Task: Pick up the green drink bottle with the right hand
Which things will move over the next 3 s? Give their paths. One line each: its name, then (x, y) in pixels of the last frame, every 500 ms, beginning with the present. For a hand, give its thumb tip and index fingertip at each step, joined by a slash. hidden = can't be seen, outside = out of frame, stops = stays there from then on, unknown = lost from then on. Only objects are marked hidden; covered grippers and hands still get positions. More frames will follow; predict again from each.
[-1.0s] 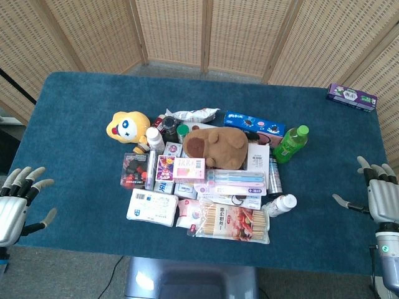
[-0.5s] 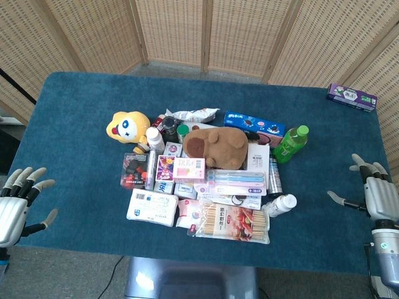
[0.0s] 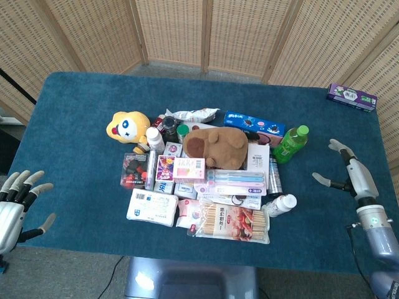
green drink bottle: (290, 145) (290, 145) (289, 144) (288, 144) (294, 144) (319, 135) (334, 130)
left robot hand: (54, 215)/(52, 186) (57, 217)/(56, 187) (51, 219)/(48, 188) (40, 221)/(35, 191) (36, 220)/(30, 191) (41, 219)/(36, 189) (44, 218)/(41, 189)
right robot hand: (314, 174)/(331, 141) (312, 163)/(329, 133) (296, 153)/(311, 125) (279, 150)/(292, 123) (285, 145)/(298, 126) (310, 136)/(326, 118) (324, 132)/(341, 115)

